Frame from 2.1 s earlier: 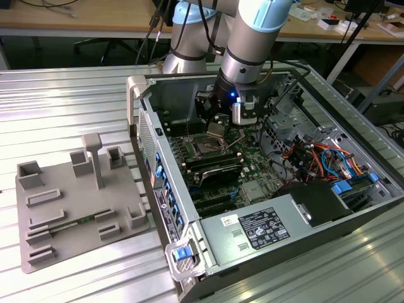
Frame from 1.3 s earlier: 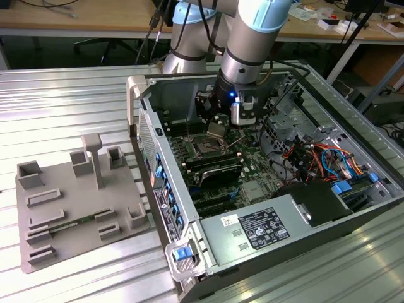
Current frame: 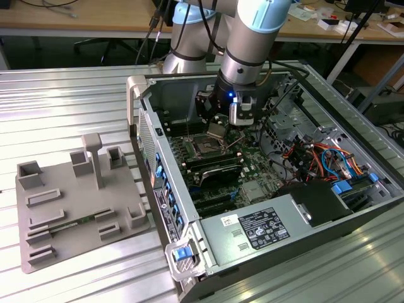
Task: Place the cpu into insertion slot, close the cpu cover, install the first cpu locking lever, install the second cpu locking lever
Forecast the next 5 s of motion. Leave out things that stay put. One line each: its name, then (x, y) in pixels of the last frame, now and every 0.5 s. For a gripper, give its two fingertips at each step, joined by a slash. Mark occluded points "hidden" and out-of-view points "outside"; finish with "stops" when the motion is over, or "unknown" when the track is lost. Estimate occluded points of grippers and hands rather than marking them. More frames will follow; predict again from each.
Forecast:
gripper: (226, 133)/(209, 127) (226, 134)/(209, 128) (226, 134)/(210, 128) (226, 135)/(210, 128) (226, 135)/(210, 128) (227, 136)/(210, 129) (227, 136)/(210, 129) (227, 137)/(210, 129) (227, 137)/(211, 129) (223, 138)/(207, 130) (221, 139)/(205, 131)

